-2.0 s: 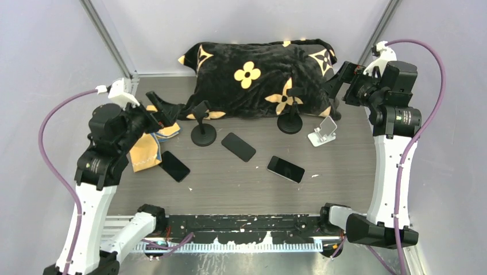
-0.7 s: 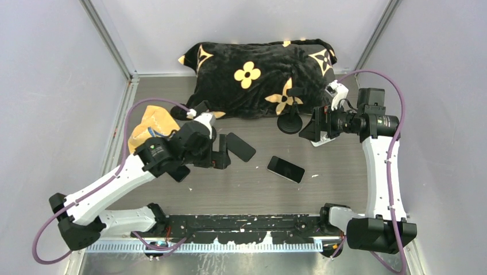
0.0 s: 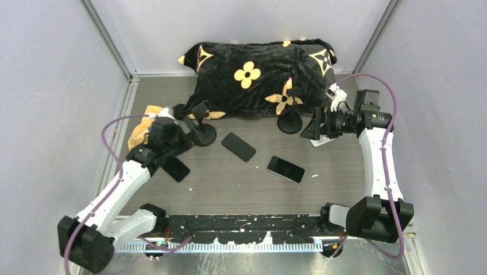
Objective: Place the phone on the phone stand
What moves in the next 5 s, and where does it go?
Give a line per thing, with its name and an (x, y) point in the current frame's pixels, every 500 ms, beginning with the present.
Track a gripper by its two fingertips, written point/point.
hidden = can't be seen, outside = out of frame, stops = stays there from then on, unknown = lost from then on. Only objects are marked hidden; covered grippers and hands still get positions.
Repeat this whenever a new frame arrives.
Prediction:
black phone: (174, 166) (174, 166) (174, 166) (174, 166) (176, 166) (177, 166) (193, 168) (222, 166) (243, 163) (249, 158) (251, 153)
left gripper: (193, 146)/(204, 137) (172, 147)/(187, 131) (158, 174)/(182, 148) (159, 179)/(184, 152) (162, 176)/(185, 153) (166, 173)/(187, 154) (180, 175)/(202, 158) (207, 175)/(228, 158) (226, 174)/(247, 154) (232, 171)/(251, 149) (234, 167)/(244, 134)
right gripper: (300, 136)/(304, 128) (297, 139)/(302, 132) (297, 139)/(301, 132) (296, 138)/(301, 131) (296, 138)/(301, 131) (296, 138)/(301, 131) (290, 139)/(295, 132) (268, 149)/(274, 141) (254, 159)/(258, 151) (253, 163)/(256, 157) (256, 160)/(259, 156)

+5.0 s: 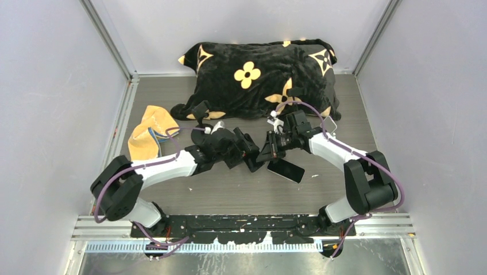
black phone: (250, 154) (262, 131) (266, 108) (267, 91) (266, 99) (265, 109) (264, 119) (262, 123) (258, 136) (257, 145) (259, 147)
left gripper: (234, 168)/(243, 134) (242, 147)/(250, 132) (252, 130)/(255, 121) (266, 123)/(260, 113) (266, 119)/(263, 116) (268, 126)/(264, 123) (261, 132)/(257, 124) (261, 131)/(257, 125) (257, 141)/(254, 137) (257, 151)/(253, 146) (258, 151)/(255, 147)
right gripper: (256, 161)/(258, 157) (271, 143)/(273, 139) (276, 125)/(279, 122) (276, 112)/(279, 108) (274, 118)/(277, 114) (272, 129)/(275, 125) (270, 137)/(273, 132) (268, 141)/(271, 136) (268, 140)/(270, 131) (265, 143)/(267, 135) (263, 144)/(266, 140)

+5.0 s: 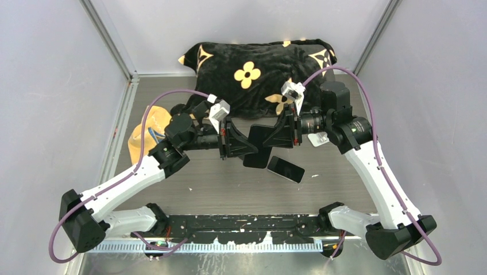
black phone: (259, 147) (259, 146) (268, 132) (272, 133) (272, 133) (272, 132) (272, 131) (265, 136) (249, 150) (230, 161) (224, 160)
black round-base phone stand: (202, 126) (202, 126) (202, 126) (202, 126) (202, 126) (206, 128) (209, 130) (229, 152) (240, 167) (251, 172) (258, 174)
dark grey phone: (238, 147) (238, 147) (238, 147) (238, 147) (238, 147) (239, 147) (239, 147) (248, 151) stops
left gripper: (258, 151)/(255, 147) (259, 150)/(256, 147) (231, 141)/(224, 126) (203, 120)/(209, 107) (200, 116)/(208, 109) (202, 118)/(208, 112) (204, 121)/(209, 115) (224, 139)/(227, 134) (232, 156)/(235, 151) (236, 159)/(238, 153) (241, 159)/(243, 153)
right gripper: (263, 144)/(266, 140) (261, 141)/(263, 137) (271, 126)/(274, 122) (276, 127)/(278, 123) (276, 127)/(279, 123) (276, 126)/(279, 122) (276, 125)/(279, 122) (268, 130)/(271, 127) (250, 145)/(252, 141) (231, 158)/(232, 153) (227, 157)/(229, 153)

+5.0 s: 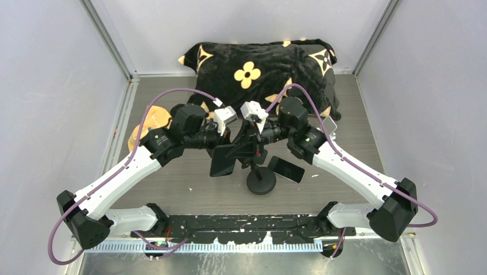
black phone: (224, 160) (233, 159) (236, 157) (239, 157) (239, 155) (240, 154) (239, 152) (238, 150) (238, 149) (237, 147) (235, 146)
black round-base phone stand: (258, 174) (258, 172) (258, 168) (253, 167) (247, 165) (245, 166) (241, 163) (240, 163) (240, 163) (238, 162) (235, 161)
left gripper: (240, 159)/(243, 153) (242, 158)/(244, 152) (242, 157)/(244, 151) (239, 158)/(242, 153) (236, 156)/(239, 151) (235, 156)/(238, 151) (233, 155)/(236, 149) (231, 154)/(235, 148) (231, 153)/(235, 148) (230, 152)/(234, 147) (229, 150)/(233, 145)
right gripper: (227, 157)/(228, 153) (235, 157)/(237, 153) (240, 155)/(241, 151) (244, 154)/(245, 150) (245, 154)/(246, 149) (246, 154)/(248, 149) (245, 151)/(247, 146) (244, 149)/(246, 145) (244, 148)/(246, 144) (244, 145)/(245, 141) (242, 144)/(244, 139)

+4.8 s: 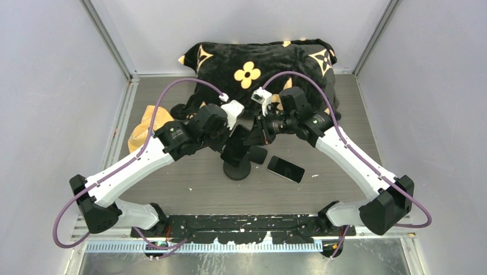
black phone: (236, 145) (234, 146) (232, 147) (230, 147) (228, 147) (226, 146) (228, 148) (225, 154) (220, 159) stops
black round-base phone stand: (236, 160) (233, 162) (231, 163) (229, 163) (227, 163) (227, 163) (227, 164) (227, 167) stops
left gripper: (229, 150)/(233, 145) (228, 150)/(232, 145) (226, 150)/(231, 145) (225, 150)/(230, 145) (224, 150)/(229, 144) (222, 148)/(222, 134) (218, 147)/(220, 134) (221, 144)/(226, 138) (225, 140)/(225, 133) (224, 138)/(220, 130) (226, 144)/(228, 139)
right gripper: (243, 144)/(244, 139) (241, 144)/(242, 139) (238, 143)/(240, 139) (236, 143)/(237, 139) (233, 143)/(234, 138) (232, 143)/(234, 138) (235, 146)/(237, 140) (246, 148)/(245, 142) (261, 153)/(259, 149) (273, 162)/(271, 158) (274, 163)/(272, 159)

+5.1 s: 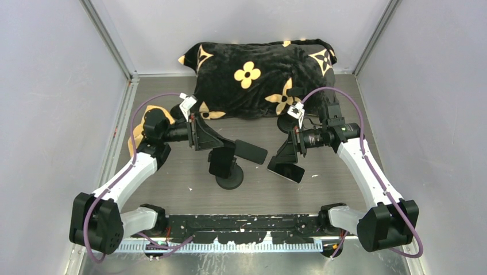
black phone: (222, 158) (223, 157) (218, 148) (203, 122) (193, 107) (189, 103) stops
black round-base phone stand: (228, 169) (226, 169) (222, 163) (206, 141) (197, 127) (194, 123) stops
left gripper: (227, 147)/(233, 142) (224, 145)/(223, 141) (217, 137)/(216, 133) (197, 120)/(200, 111) (184, 110)/(188, 98) (175, 112)/(181, 98) (173, 126)/(180, 111) (168, 137)/(181, 119) (167, 143)/(182, 123) stops
right gripper: (274, 163)/(272, 159) (274, 163)/(272, 158) (274, 163)/(272, 158) (274, 163)/(272, 158) (275, 163)/(272, 158) (276, 162)/(274, 158) (283, 154)/(281, 150) (292, 135)/(289, 129) (293, 112)/(291, 104) (295, 99)/(294, 91) (301, 91)/(300, 83)

